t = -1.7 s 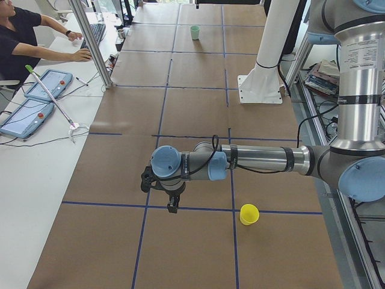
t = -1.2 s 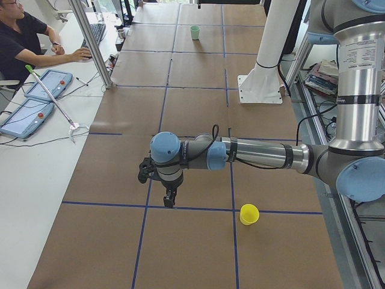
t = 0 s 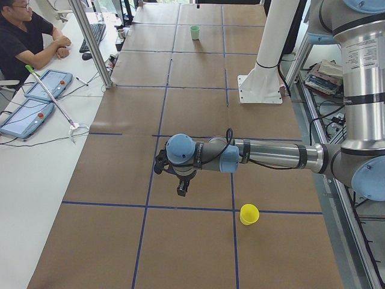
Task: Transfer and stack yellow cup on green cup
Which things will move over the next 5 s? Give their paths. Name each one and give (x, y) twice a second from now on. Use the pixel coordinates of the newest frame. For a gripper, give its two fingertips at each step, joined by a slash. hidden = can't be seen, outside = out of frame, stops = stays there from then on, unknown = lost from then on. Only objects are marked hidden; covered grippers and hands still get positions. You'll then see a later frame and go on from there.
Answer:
robot's left gripper: (185, 190)/(191, 170) (188, 174)/(190, 155) (190, 164)/(188, 147) (188, 169)/(183, 154) (191, 179)/(182, 168) (206, 179)/(190, 174) (223, 183)/(204, 184) (236, 191)/(216, 195) (246, 195)/(228, 200) (251, 202)/(233, 208) (255, 211)/(237, 217)

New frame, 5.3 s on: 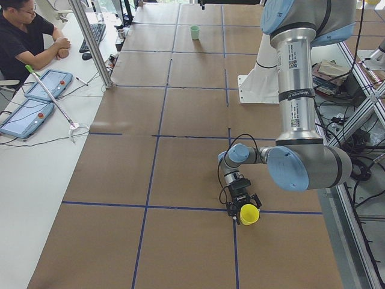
yellow cup: (249, 214) (254, 222) (246, 223) (201, 195) (168, 147) (161, 112) (173, 83) (185, 69) (193, 65) (198, 63) (203, 60)
robot's left gripper: (258, 219)/(240, 225) (260, 230)/(247, 234) (256, 232)/(240, 234) (210, 206)/(197, 204) (173, 159)/(165, 154) (156, 121)/(155, 114) (167, 90)/(171, 84) (182, 77)/(190, 72) (193, 73)/(201, 69) (201, 70)/(210, 66) (203, 67)/(211, 62)
robot's right gripper: (203, 11)/(201, 8) (203, 11)/(201, 8) (203, 12)/(201, 8) (201, 12)/(199, 9) (196, 13)/(194, 11) (192, 15)/(189, 13) (187, 23)/(185, 21) (191, 35)/(188, 34) (198, 44)/(196, 43) (202, 50)/(200, 49) (203, 55)/(201, 54)

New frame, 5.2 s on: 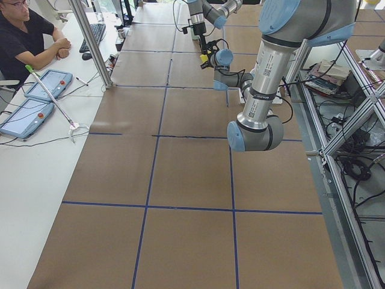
yellow cup: (205, 60) (206, 60) (206, 61) (206, 61) (204, 61) (198, 60) (191, 53) (183, 35) (180, 22) (186, 21) (191, 20)
robot's left gripper: (203, 66)/(212, 62) (203, 65)/(212, 60) (202, 63)/(212, 58) (198, 62)/(210, 56) (199, 61)/(210, 55) (199, 60)/(211, 54) (199, 58)/(211, 52) (200, 59)/(211, 52) (199, 59)/(210, 51) (192, 66)/(201, 57) (179, 81)/(187, 71)
robot's right gripper: (204, 56)/(202, 55) (207, 58)/(205, 57) (207, 59)/(206, 59) (207, 59)/(206, 59) (205, 60)/(205, 60) (200, 61)/(200, 61) (188, 52)/(188, 52) (177, 32)/(177, 32) (183, 18)/(183, 17) (191, 16)/(191, 16) (192, 17)/(192, 17)

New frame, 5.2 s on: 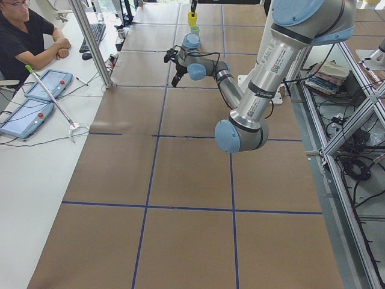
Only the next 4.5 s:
yellow cup: (192, 19) (194, 21) (195, 23) (195, 27) (195, 30) stops
robot's left gripper: (175, 86)/(182, 76) (171, 97)/(176, 86) (170, 97)/(175, 87) (168, 103)/(174, 93) (159, 124)/(167, 114) (144, 160)/(155, 146) (151, 194)/(159, 175) (167, 207)/(173, 187) (168, 203)/(174, 182) (167, 197)/(171, 177)
robot's right gripper: (192, 18)/(193, 17) (195, 19)/(195, 19) (196, 21)/(196, 20) (196, 23)/(197, 19) (194, 16)/(195, 11) (191, 3)/outside (192, 0)/outside (193, 0)/outside stops

